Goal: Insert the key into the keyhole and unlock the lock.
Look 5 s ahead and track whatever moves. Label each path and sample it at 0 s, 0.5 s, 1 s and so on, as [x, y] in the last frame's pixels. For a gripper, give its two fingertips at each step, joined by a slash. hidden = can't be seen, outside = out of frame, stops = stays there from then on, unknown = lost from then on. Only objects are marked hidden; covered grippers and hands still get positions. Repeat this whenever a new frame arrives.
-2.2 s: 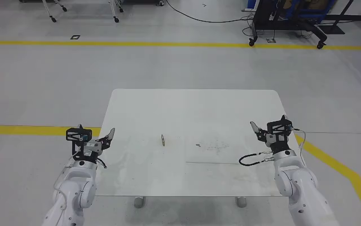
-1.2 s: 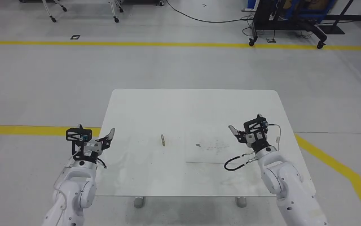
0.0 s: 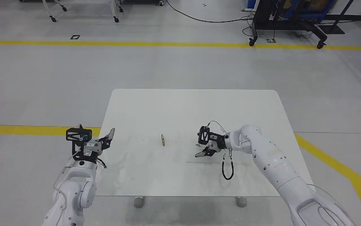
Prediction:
small silver key: [198, 145] [199, 145] [200, 144] [197, 143] [196, 141] [197, 140] [197, 140] [197, 140] [197, 135] [200, 126] [189, 126]
robot's left gripper: [81, 126]/[117, 130] [81, 126]/[117, 130] [81, 126]/[117, 130] [81, 126]/[117, 130] [81, 126]/[117, 130] [123, 116]/[152, 133] [171, 108]/[189, 134] [168, 106]/[185, 130] [129, 109]/[152, 129] [127, 116]/[145, 138] [156, 120]/[157, 143]
robot's right gripper: [196, 159]/[199, 135] [197, 147]/[197, 147] [199, 143]/[199, 143] [196, 142]/[196, 141] [194, 140]/[194, 140] [195, 140]/[195, 139] [195, 140]/[195, 139] [195, 140]/[195, 139] [195, 135]/[195, 134] [201, 123]/[201, 123] [183, 125]/[183, 125]

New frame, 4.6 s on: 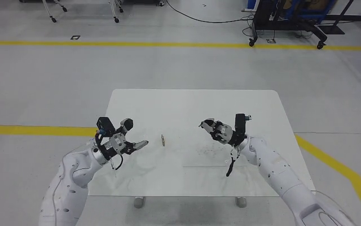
small silver key: [201, 125] [186, 127] [170, 129] [168, 130] [164, 132] [162, 132] [162, 132] [162, 128] [156, 123] [161, 131] [167, 140]
robot's left gripper: [132, 120]/[148, 145] [155, 120]/[156, 140] [157, 125]/[156, 133] [162, 129]/[162, 136] [164, 132]/[163, 137] [162, 132]/[162, 135] [163, 133]/[163, 134] [162, 133]/[162, 133] [154, 125]/[154, 125] [157, 127]/[157, 127] [165, 142]/[165, 142]
robot's right gripper: [201, 123]/[201, 123] [179, 126]/[179, 126] [173, 124]/[173, 124] [169, 126]/[169, 126] [164, 130]/[164, 130] [164, 130]/[164, 129] [164, 129]/[164, 129] [164, 131]/[164, 128] [168, 141]/[167, 124] [175, 136]/[180, 120] [189, 141]/[191, 122]

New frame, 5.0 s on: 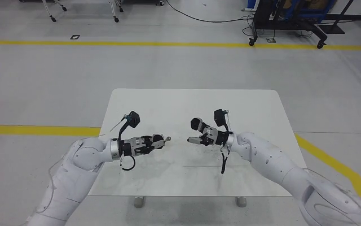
small silver key: [167, 140] [174, 148] [177, 152] [178, 150] [189, 140] [196, 133] stops
robot's left gripper: [165, 142]/[165, 142] [176, 154]/[176, 154] [175, 154]/[175, 154] [175, 154]/[175, 154] [167, 141]/[176, 163] [154, 131]/[174, 154] [155, 137]/[173, 151] [156, 134]/[172, 145] [164, 141]/[164, 141] [164, 141]/[164, 142] [162, 137]/[170, 142]
robot's right gripper: [189, 141]/[191, 122] [181, 155]/[183, 134] [177, 153]/[177, 145] [175, 153]/[175, 153] [196, 134]/[196, 134] stops

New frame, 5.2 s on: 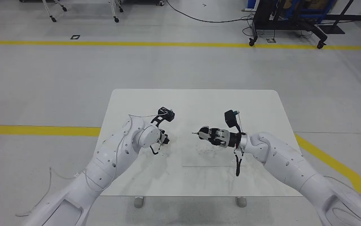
small silver key: [196, 133] [196, 133] [196, 133] [196, 131] [194, 118] [191, 112] [196, 108] [192, 106] [189, 110] [187, 116] [185, 120]
brass padlock: hidden [163, 141] [166, 133] [168, 126] [173, 123] [174, 124] [177, 118] [180, 119] [180, 118] [180, 116] [179, 115]
robot's left gripper: [163, 137]/[169, 140] [165, 138]/[166, 138] [166, 137]/[167, 137] [168, 124]/[168, 124] [176, 121]/[176, 121] [180, 120]/[180, 120] [183, 114]/[183, 114] [183, 116]/[183, 116] [183, 113]/[183, 113] stops
robot's right gripper: [197, 133]/[197, 133] [197, 133]/[197, 133] [197, 133]/[197, 133] [197, 133]/[197, 133] [196, 120]/[196, 120] [193, 114]/[193, 114] [198, 108]/[198, 107] [194, 108]/[194, 107] [186, 124]/[186, 123] [184, 125]/[184, 125] [186, 121]/[186, 120]

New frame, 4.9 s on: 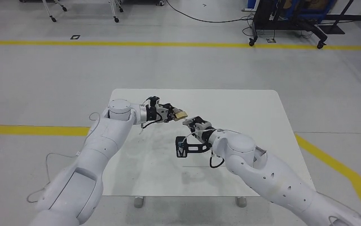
small silver key: [186, 120] [184, 120] [183, 120] [186, 120] [190, 124] [188, 129] [189, 129] [190, 129] [191, 126] [189, 115] [191, 118]
brass padlock: [179, 115] [180, 115] [181, 115] [182, 115] [183, 120] [184, 124] [184, 124] [184, 125] [184, 122] [183, 110] [185, 111]
robot's left gripper: [183, 112]/[183, 112] [184, 113]/[184, 113] [184, 113]/[184, 113] [183, 112]/[183, 112] [187, 120]/[187, 119] [188, 123]/[188, 123] [188, 124]/[188, 124] [189, 125]/[189, 125] [188, 123]/[188, 123] [183, 105]/[183, 105] [187, 108]/[187, 107]
robot's right gripper: [186, 121]/[186, 121] [185, 121]/[185, 121] [182, 121]/[182, 121] [184, 117]/[184, 117] [189, 127]/[189, 126] [186, 131]/[186, 131] [186, 131]/[186, 131] [186, 129]/[186, 129] [187, 142]/[188, 112] [190, 146]/[196, 116] [189, 134]/[189, 134]

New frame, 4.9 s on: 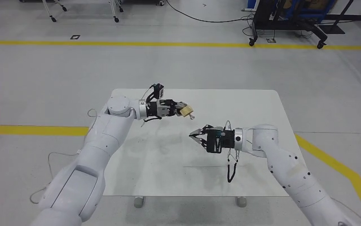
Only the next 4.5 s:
small silver key: [191, 116] [188, 125] [184, 120] [181, 107] [180, 104] [183, 106] [184, 106] [189, 106] [195, 125] [199, 147]
brass padlock: [185, 110] [186, 117] [183, 112] [178, 100] [177, 97] [179, 98] [180, 99] [183, 100] [192, 117] [198, 138]
robot's left gripper: [187, 107]/[187, 106] [190, 116]/[190, 116] [188, 107]/[188, 107] [182, 95]/[182, 95] [179, 92]/[179, 92] [182, 93]/[182, 93] [183, 94]/[183, 94] [184, 94]/[184, 94] [190, 104]/[190, 104] [199, 137]/[199, 137]
robot's right gripper: [189, 136]/[189, 136] [189, 133]/[189, 133] [189, 125]/[189, 121] [192, 130]/[206, 95] [177, 125]/[193, 100] [178, 112]/[184, 102] [183, 105]/[183, 105] [188, 106]/[190, 103] [227, 101]/[262, 83] [223, 103]/[258, 84]

